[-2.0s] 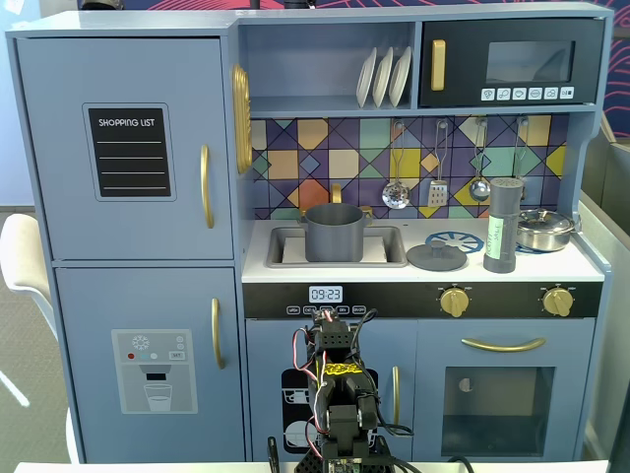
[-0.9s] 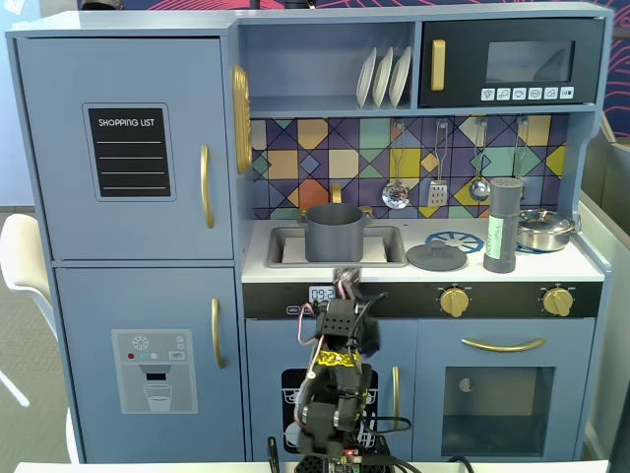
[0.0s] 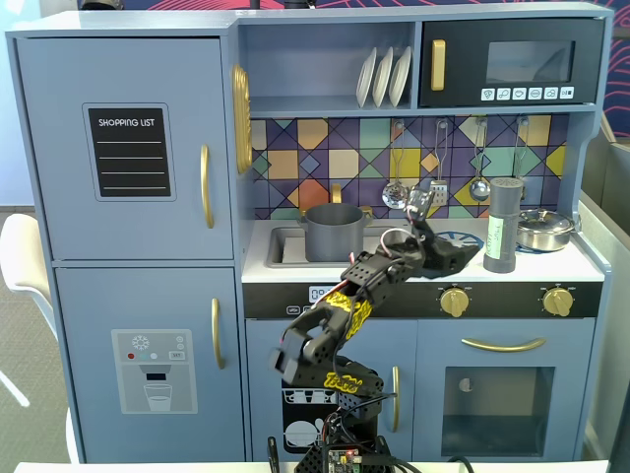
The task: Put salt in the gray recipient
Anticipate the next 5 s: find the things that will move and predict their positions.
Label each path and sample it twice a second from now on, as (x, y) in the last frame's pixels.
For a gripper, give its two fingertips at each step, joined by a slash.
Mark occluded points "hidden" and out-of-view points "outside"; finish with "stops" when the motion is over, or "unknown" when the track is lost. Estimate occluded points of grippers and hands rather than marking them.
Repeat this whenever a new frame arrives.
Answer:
gray salt shaker with green label: (502, 226) (502, 226) (503, 226) (450, 205) (385, 180) (335, 163) (310, 160) (308, 158) (312, 156) (310, 155) (311, 168)
black robot gripper: (470, 250)/(480, 247) (483, 239)/(504, 236) (497, 227)/(528, 225) (446, 201)/(472, 206) (379, 171)/(397, 186) (333, 152)/(340, 173) (317, 148)/(308, 170) (319, 147)/(302, 169) (323, 146)/(306, 167) (323, 148)/(304, 167) (323, 159)/(304, 178)

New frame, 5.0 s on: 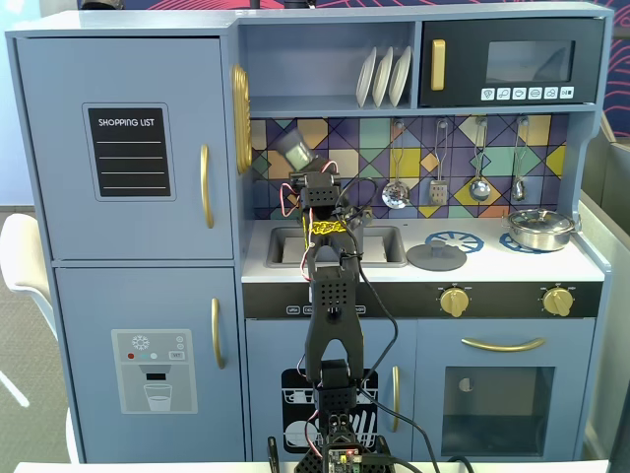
gray salt shaker with green label: (311, 168) (310, 162) (310, 151) (426, 159) (483, 190) (493, 211) (497, 217) (501, 222) stops
black robot gripper: (323, 159)/(304, 178) (323, 152)/(304, 171) (322, 135)/(308, 163) (424, 157)/(440, 161) (476, 187)/(506, 183) (486, 206)/(517, 202) (490, 213)/(520, 209) (494, 219)/(523, 215) (493, 229)/(521, 228) (419, 256)/(438, 257) (340, 311)/(350, 312)

